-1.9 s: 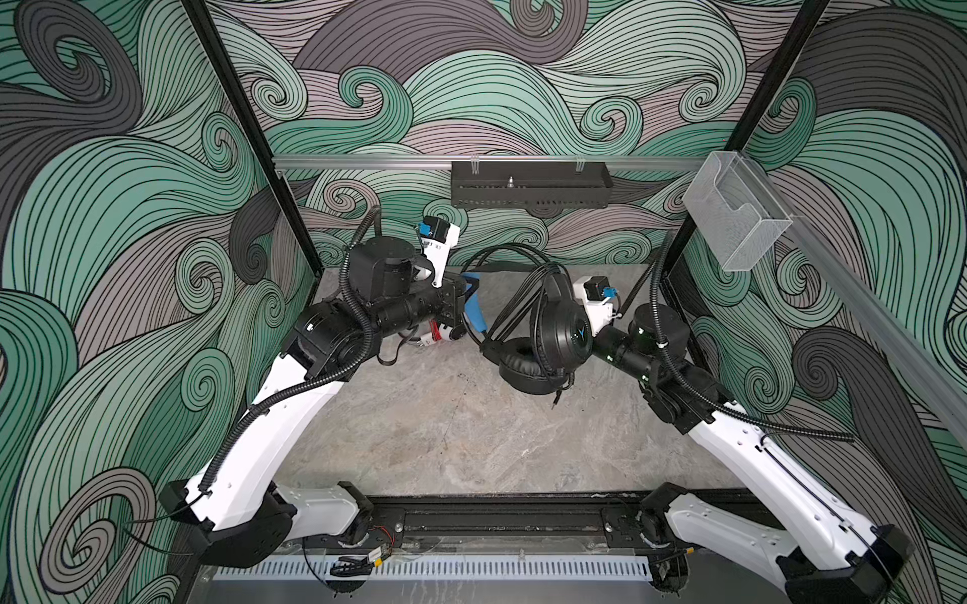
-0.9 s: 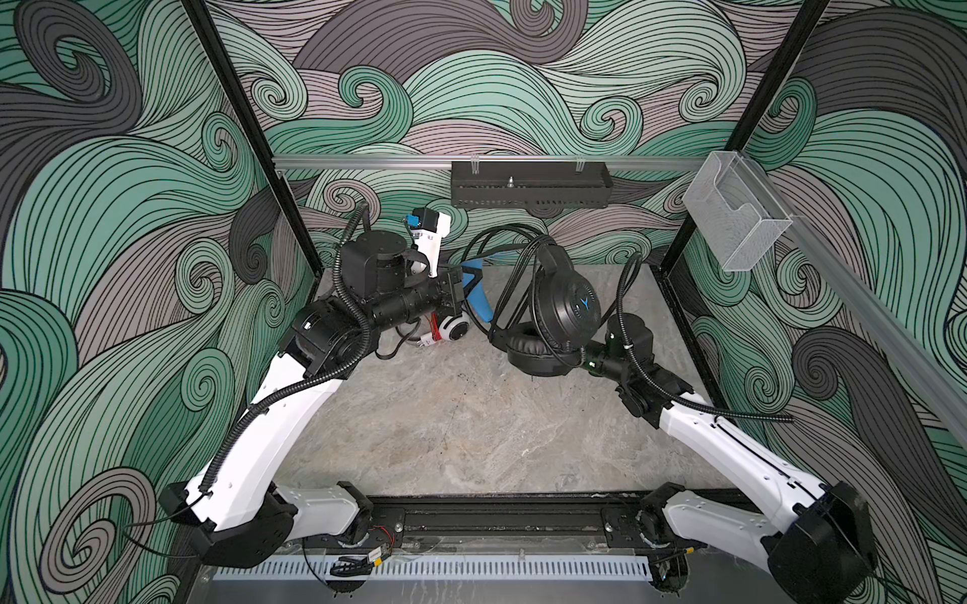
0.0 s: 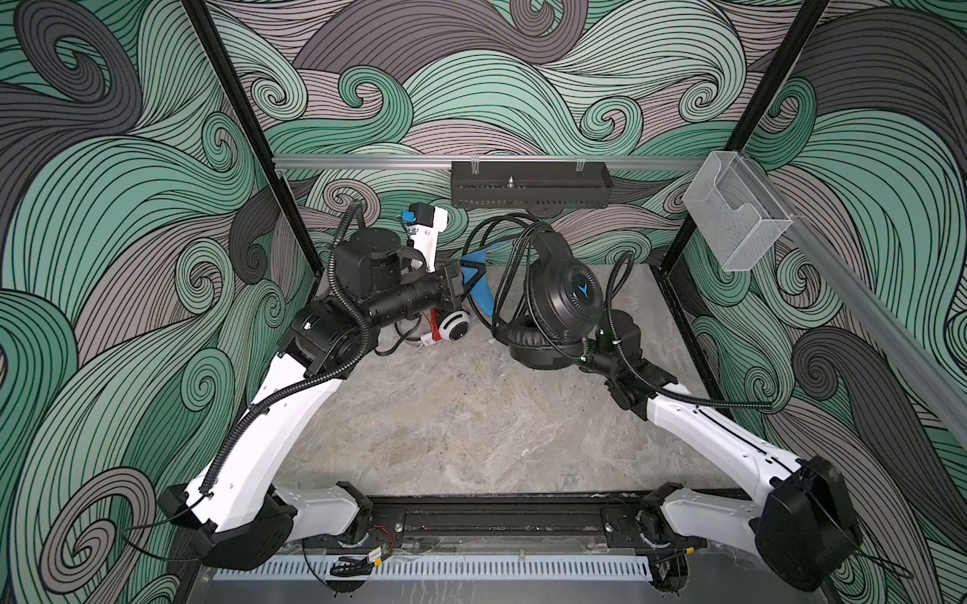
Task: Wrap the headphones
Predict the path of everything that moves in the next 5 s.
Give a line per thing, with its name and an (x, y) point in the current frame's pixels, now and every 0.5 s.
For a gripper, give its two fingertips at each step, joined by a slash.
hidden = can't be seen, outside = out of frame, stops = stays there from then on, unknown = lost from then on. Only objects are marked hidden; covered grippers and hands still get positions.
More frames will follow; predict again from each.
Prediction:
black headphones with blue headband lining: (536, 293) (538, 290) (536, 285) (533, 279) (527, 226) (522, 220) (526, 278) (522, 329) (514, 360) (510, 369) (509, 375)
robot's left gripper: (482, 268)/(484, 268) (487, 269)/(488, 269) (488, 269)/(489, 269) (481, 267)/(482, 267) (482, 232)/(483, 231) (471, 233)/(472, 232) (466, 275)/(467, 275) (471, 314)/(473, 315) (470, 327)/(472, 327) (474, 336)/(476, 337) (474, 341)/(475, 342)
robot's right gripper: (521, 334)/(530, 329) (517, 328)/(526, 324) (520, 321)/(525, 319) (519, 328)/(520, 327) (525, 329)/(526, 329) (515, 342)/(516, 342) (520, 335)/(521, 334) (530, 336)/(531, 334) (533, 333)/(534, 332) (536, 346)/(537, 344) (534, 358)/(535, 355)

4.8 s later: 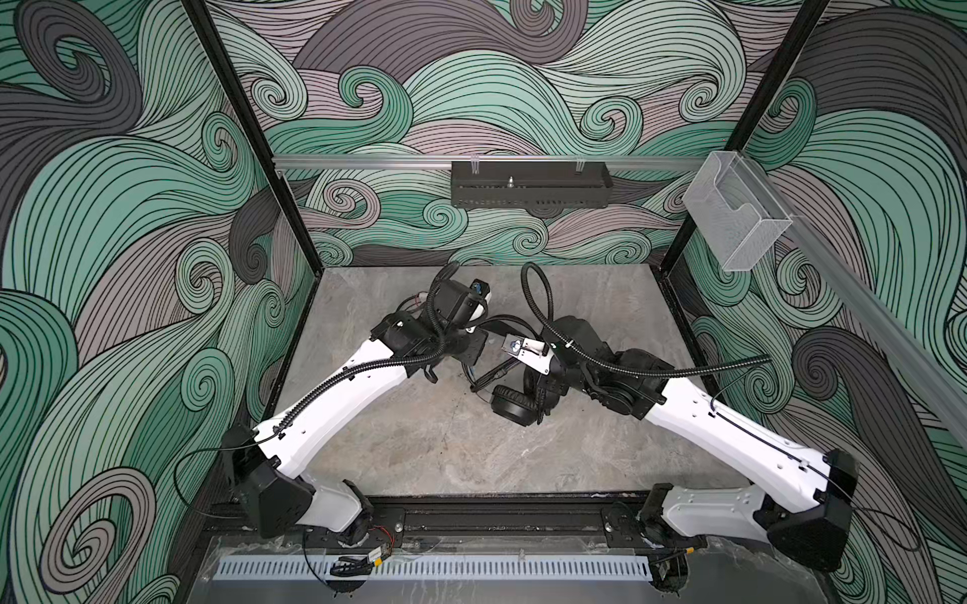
black headphones with blue headband lining: (509, 373) (508, 378) (506, 385) (503, 395) (509, 386) (535, 347) (535, 316) (526, 322) stops
robot's left gripper: (475, 339)/(476, 339) (473, 343)/(474, 344) (471, 346)/(472, 347) (465, 355)/(466, 356) (466, 352)/(468, 353) (491, 328)/(493, 328) (494, 315)/(497, 315) (489, 325)/(501, 322) (481, 319)/(508, 312) (392, 362)/(432, 361) (349, 373)/(388, 369)
robot's right gripper: (536, 354)/(536, 352) (531, 363)/(534, 356) (527, 373)/(534, 359) (550, 376)/(561, 362) (578, 356)/(600, 344) (598, 342)/(631, 334) (594, 344)/(636, 334) (591, 345)/(633, 334) (591, 331)/(634, 323) (616, 352)/(658, 359) (605, 354)/(643, 357)

